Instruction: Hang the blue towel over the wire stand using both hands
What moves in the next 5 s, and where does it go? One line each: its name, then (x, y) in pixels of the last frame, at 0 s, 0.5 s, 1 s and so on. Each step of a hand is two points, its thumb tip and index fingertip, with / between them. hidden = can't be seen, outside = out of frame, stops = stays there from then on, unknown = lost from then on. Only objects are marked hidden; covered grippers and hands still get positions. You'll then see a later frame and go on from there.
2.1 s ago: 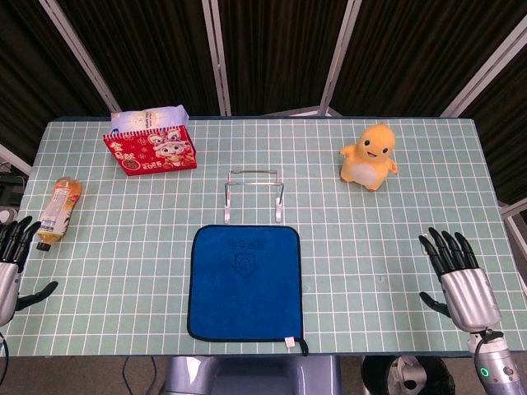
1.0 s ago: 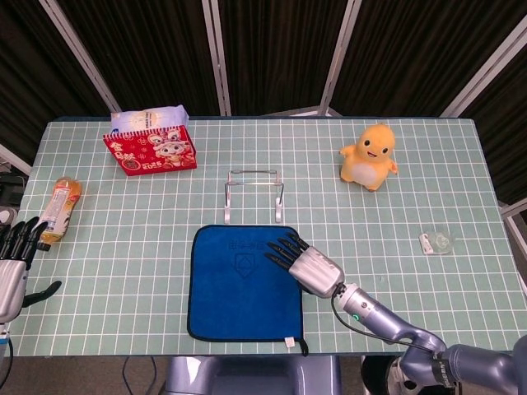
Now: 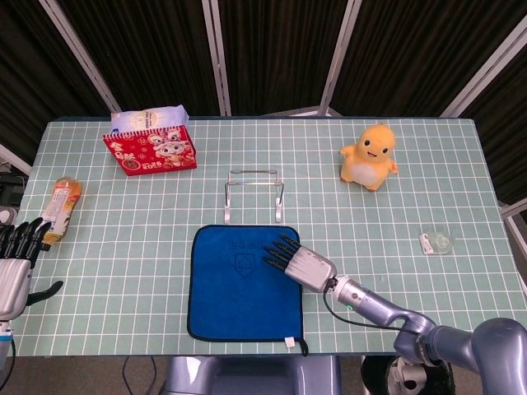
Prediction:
left robot hand: (63, 282)/(50, 222) (64, 283)/(54, 223) (64, 283)/(55, 224) (65, 283)/(55, 224) (71, 283)/(65, 225) (103, 278)/(108, 235) (152, 275)/(165, 251) (187, 280)/(201, 255) (192, 281)/(207, 260) (200, 281)/(215, 260) (203, 280)/(218, 262)
right robot hand: (293, 282)/(263, 259) (294, 283)/(266, 262) (291, 283)/(263, 263) (285, 279)/(267, 266) (282, 277)/(275, 270) stops

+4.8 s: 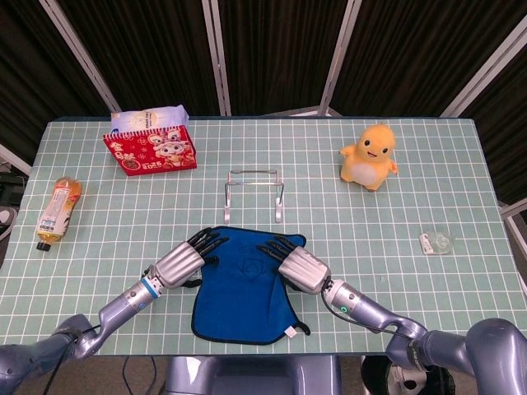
blue towel: (246, 286) (247, 286) (248, 286) (249, 284) (244, 258) (236, 225) (236, 206) (235, 180) (233, 183) (235, 193) (239, 195)
left robot hand: (202, 281)/(217, 261) (206, 278)/(218, 263) (209, 276)/(219, 265) (212, 272)/(221, 264) (200, 244)/(208, 234) (184, 210)/(191, 197) (189, 188)/(198, 174) (186, 167)/(194, 151) (179, 167)/(186, 151) (178, 177)/(184, 164) (180, 179)/(185, 167)
right robot hand: (282, 278)/(275, 270) (284, 278)/(277, 270) (286, 278)/(278, 270) (287, 276)/(280, 268) (286, 247)/(280, 239) (287, 216)/(279, 207) (280, 188)/(273, 177) (282, 157)/(274, 143) (287, 165)/(281, 151) (291, 176)/(286, 165) (296, 178)/(290, 168)

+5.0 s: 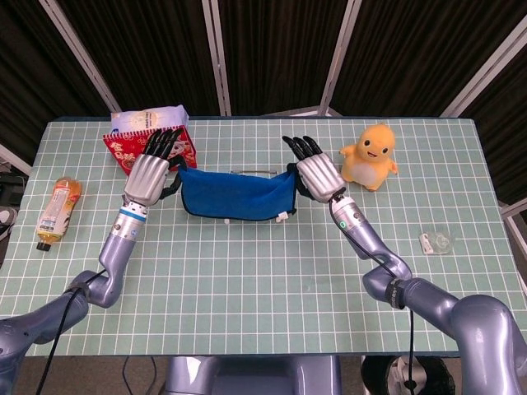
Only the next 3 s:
left robot hand: (180, 179)/(185, 167) (183, 179)/(187, 170) (181, 187)/(187, 172) (181, 195)/(187, 143) (148, 201)/(149, 146) (107, 228)/(101, 169) (72, 272)/(61, 211)
right robot hand: (296, 178)/(290, 168) (296, 180)/(291, 170) (297, 190)/(288, 170) (302, 201)/(286, 156) (324, 210)/(308, 161) (381, 236)/(374, 178) (429, 274)/(438, 214)

